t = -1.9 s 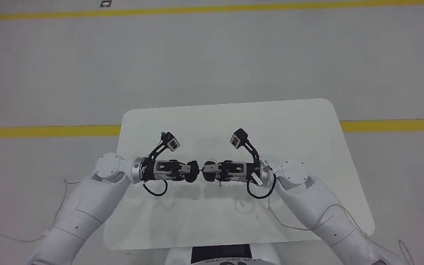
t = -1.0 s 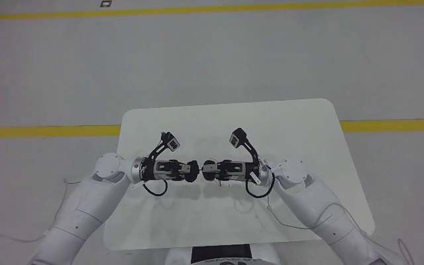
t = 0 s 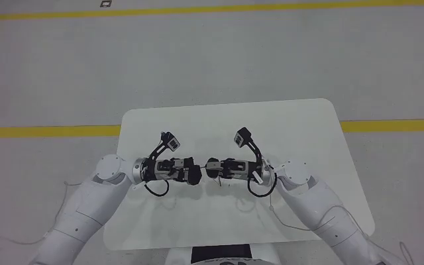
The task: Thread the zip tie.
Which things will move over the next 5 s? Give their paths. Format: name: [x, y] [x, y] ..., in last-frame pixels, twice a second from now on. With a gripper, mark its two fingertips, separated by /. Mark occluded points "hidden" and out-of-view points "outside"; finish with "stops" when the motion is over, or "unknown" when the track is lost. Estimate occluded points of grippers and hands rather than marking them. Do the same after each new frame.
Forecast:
black zip tie: [200, 168] [200, 168] [200, 169] [199, 170] [199, 171] [200, 171] [199, 171] [194, 169] [189, 165] [183, 162] [178, 160]
robot's left gripper: [200, 177]/[190, 162] [201, 172]/[199, 168] [201, 171]/[200, 169] [201, 171]/[201, 169] [201, 171]/[201, 170] [201, 171]/[201, 171] [201, 171]/[200, 171] [198, 171]/[198, 171] [184, 165]/[184, 164] [179, 160]/[179, 159] [179, 160]/[179, 159]
robot's right gripper: [205, 167]/[205, 167] [204, 169]/[204, 169] [204, 169]/[204, 169] [203, 170]/[203, 170] [203, 171]/[203, 171] [203, 171]/[203, 171] [211, 162]/[209, 170] [221, 156]/[217, 170] [221, 156]/[217, 170] [213, 161]/[219, 169] [204, 173]/[225, 171]

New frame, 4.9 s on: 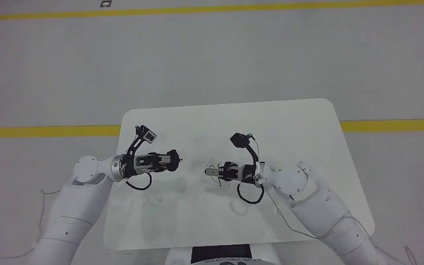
robot's right gripper: [204, 173]/[225, 171] [200, 180]/[228, 172] [197, 184]/[226, 174] [194, 187]/[225, 169] [195, 187]/[226, 168] [193, 186]/[224, 166] [197, 182]/[224, 165] [209, 175]/[211, 174] stops

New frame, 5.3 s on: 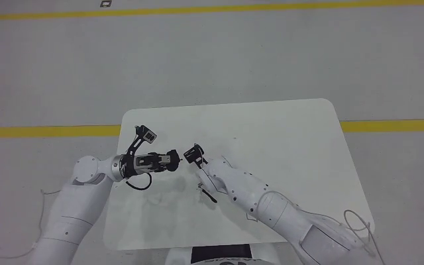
black zip tie: [178, 160] [178, 160] [178, 160] [178, 159] [177, 158] [178, 157] [182, 154] [186, 152] stops
black zip tie: hidden hidden [203, 176] [203, 167] [202, 157] [201, 147] [198, 142] [195, 138] stops
robot's left gripper: [179, 160]/[179, 159] [179, 160]/[179, 159] [179, 160]/[179, 159] [179, 160]/[179, 159] [179, 160]/[179, 159] [179, 158]/[178, 157] [182, 154]/[182, 153] [188, 152]/[188, 152] stops
robot's right gripper: [208, 178]/[213, 174] [210, 176]/[211, 176] [206, 172]/[206, 171] [202, 167]/[202, 167] [202, 166]/[203, 166] [200, 144]/[200, 144] [198, 139]/[198, 139] [194, 136]/[195, 136] stops

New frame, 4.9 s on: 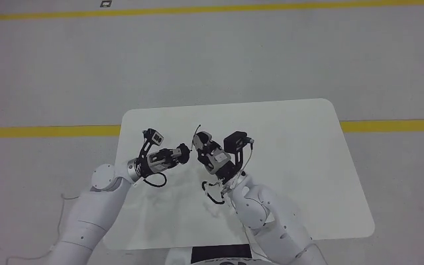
black zip tie: [188, 151] [188, 151] [192, 149] [195, 149] [197, 144] [197, 140] stops
black zip tie: [194, 137] [198, 134] [207, 129] [212, 127] [213, 127] [211, 127] [209, 127] [208, 127] stops
robot's left gripper: [189, 151]/[189, 151] [189, 151]/[189, 151] [192, 148]/[192, 148] [197, 150]/[197, 150] [196, 140]/[196, 139] stops
robot's right gripper: [194, 136]/[194, 136] [194, 136]/[195, 136] [209, 127]/[209, 127] [213, 126]/[213, 126] [213, 126]/[213, 126] [211, 126]/[212, 126] [209, 127]/[209, 127] stops

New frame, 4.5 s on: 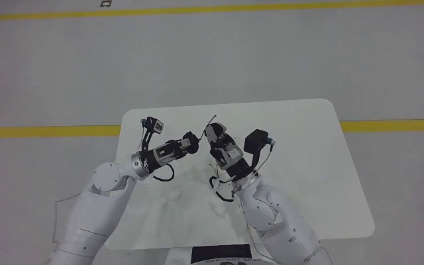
black zip tie: [207, 127] [206, 128] [205, 129] [204, 130] [206, 130] [205, 130] [203, 132] stops
robot's right gripper: [207, 126]/[207, 126] [206, 127]/[206, 126] [206, 128]/[206, 128] [202, 131]/[203, 131] [208, 128]/[208, 128] [206, 128]/[207, 128] [203, 132]/[204, 132] [203, 133]/[203, 133] [202, 134]/[202, 134] [202, 135]/[202, 135] [195, 145]/[222, 128]

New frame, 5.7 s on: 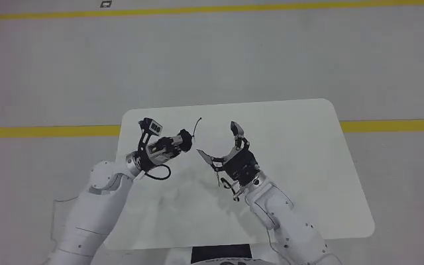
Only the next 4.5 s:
black zip tie: [195, 130] [188, 127] [186, 124] [187, 123] [188, 123] [188, 123] [188, 123] [189, 123] [188, 123] [187, 127]
robot's right gripper: [196, 153]/[234, 122] [197, 149]/[236, 115] [191, 151]/[223, 114] [189, 154]/[219, 116] [186, 153]/[213, 119] [189, 142]/[198, 129] [187, 141]/[194, 132] [190, 136]/[190, 136] [191, 135]/[192, 135] [196, 133]/[196, 132]

